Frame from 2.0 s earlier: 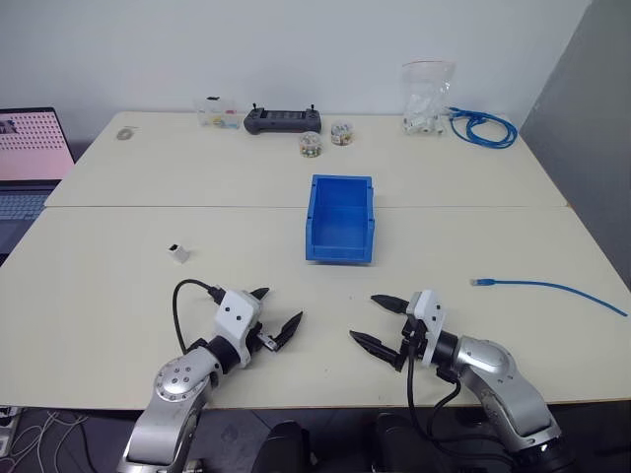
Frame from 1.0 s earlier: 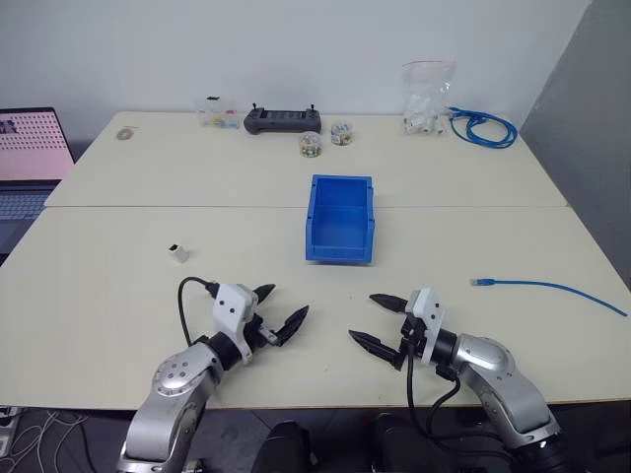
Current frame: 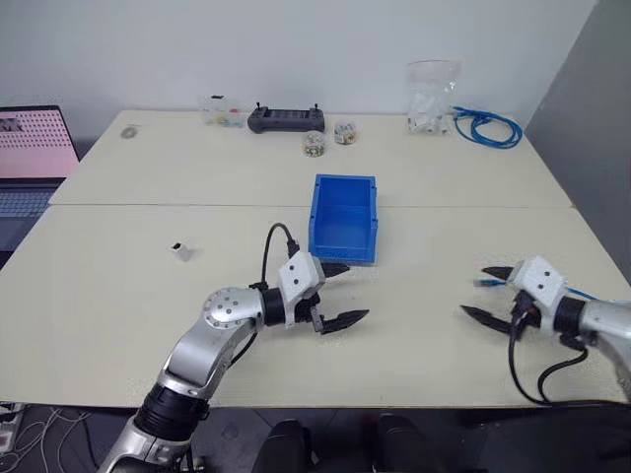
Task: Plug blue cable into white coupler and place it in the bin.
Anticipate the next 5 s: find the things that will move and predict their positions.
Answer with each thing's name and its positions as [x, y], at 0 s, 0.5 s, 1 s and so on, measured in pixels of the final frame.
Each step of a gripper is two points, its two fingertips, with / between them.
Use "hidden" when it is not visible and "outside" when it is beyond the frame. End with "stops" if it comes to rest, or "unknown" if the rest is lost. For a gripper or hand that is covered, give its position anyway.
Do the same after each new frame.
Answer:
short blue ethernet cable: [553, 287] [548, 288] [543, 289] [497, 293] [404, 307] [367, 308] [373, 305] [375, 305] [375, 304] [436, 226] [452, 208]
left gripper: [350, 268]/[370, 310] [347, 275]/[364, 318] [344, 282]/[358, 326] [304, 295]/[317, 338] [262, 303]/[277, 345] [253, 302]/[268, 343] [288, 290]/[298, 329] [304, 308]/[305, 318] [317, 311]/[320, 319] [349, 271]/[352, 276] [360, 262]/[363, 266]
right gripper: [481, 270]/[459, 305] [476, 273]/[463, 298] [471, 277]/[466, 291] [423, 286]/[425, 296] [334, 298]/[335, 320] [301, 290]/[300, 329] [346, 300]/[337, 345] [355, 288]/[343, 333] [370, 302]/[357, 353] [376, 276]/[360, 308] [369, 254]/[357, 273]

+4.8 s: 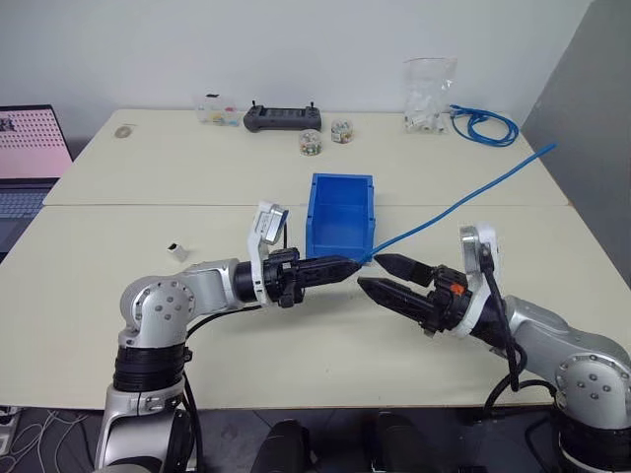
short blue ethernet cable: [450, 210] [456, 204] [467, 200] [461, 205] [456, 209] [455, 209] [455, 208] [455, 207] [457, 209] [461, 213] [445, 229]
white coupler: [177, 252] [177, 252] [177, 252] [180, 251] [182, 250] hidden hidden hidden hidden [274, 286] [327, 328]
left gripper: [359, 262]/[362, 266] [362, 261]/[364, 266] [363, 264]/[367, 269] [312, 261]/[330, 266] [261, 258]/[294, 263] [203, 261]/[244, 258] [190, 259]/[228, 255] [178, 258]/[212, 251] [204, 263]/[230, 259] [268, 286]/[277, 293] [323, 321]/[325, 336]
right gripper: [374, 257]/[357, 281] [361, 250]/[357, 261] [360, 254]/[357, 259] [361, 258]/[359, 263] [363, 262]/[361, 267] [363, 262]/[361, 267] [364, 261]/[362, 266] [365, 260]/[363, 265] [367, 263]/[365, 268] [372, 270]/[370, 276] [363, 289]/[360, 295]

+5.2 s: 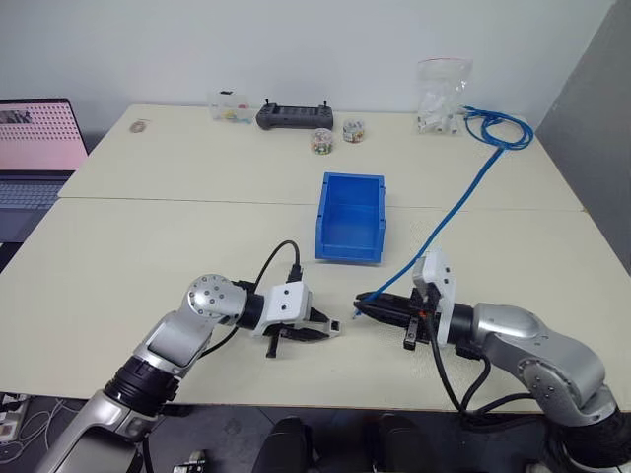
short blue ethernet cable: [433, 236] [390, 261] [380, 272] [371, 284] [360, 291] [349, 298] [344, 306] [341, 305] [376, 263] [410, 158] [333, 190]
white coupler: [333, 328] [331, 331] [330, 332] [328, 332] [328, 334] [328, 337] [327, 341] [324, 344] [334, 328] [347, 232] [349, 208]
left gripper: [329, 320]/[330, 336] [327, 322]/[328, 338] [326, 323]/[328, 339] [325, 324]/[327, 340] [325, 326]/[327, 342] [325, 328]/[327, 345] [325, 332]/[327, 348] [322, 334]/[324, 350] [310, 318]/[317, 344] [287, 230]/[314, 263] [255, 213]/[288, 240]
right gripper: [356, 297]/[353, 304] [332, 311]/[330, 320] [329, 313]/[327, 322] [327, 315]/[325, 325] [326, 320]/[324, 329] [324, 324]/[323, 333] [323, 329]/[321, 338] [319, 331]/[318, 340] [333, 306]/[331, 314] [358, 205]/[354, 212] [396, 193]/[384, 207]

